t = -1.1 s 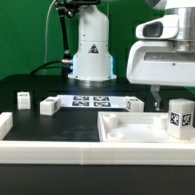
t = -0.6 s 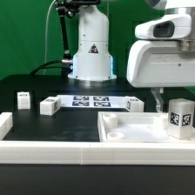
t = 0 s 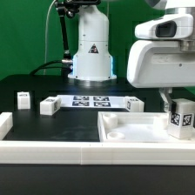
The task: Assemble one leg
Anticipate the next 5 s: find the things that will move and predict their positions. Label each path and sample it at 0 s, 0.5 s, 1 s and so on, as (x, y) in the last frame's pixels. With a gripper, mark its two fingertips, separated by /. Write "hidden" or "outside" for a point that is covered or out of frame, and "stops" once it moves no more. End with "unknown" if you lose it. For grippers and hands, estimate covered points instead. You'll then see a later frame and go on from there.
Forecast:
gripper: (173, 112)/outside (175, 111)/(193, 112) (175, 111)/(191, 114) (177, 110)/(188, 114) (169, 109)/outside (167, 111)/outside (167, 112)/outside (175, 112)/outside (174, 112)/(192, 112) (174, 111)/(190, 114) (174, 110)/(187, 114)

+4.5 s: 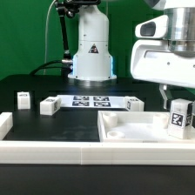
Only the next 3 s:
gripper: (174, 111)/(190, 114) (174, 110)/(187, 114) (171, 108)/(191, 116) (163, 110)/outside (162, 111)/outside (165, 112)/outside (173, 112)/(190, 113)

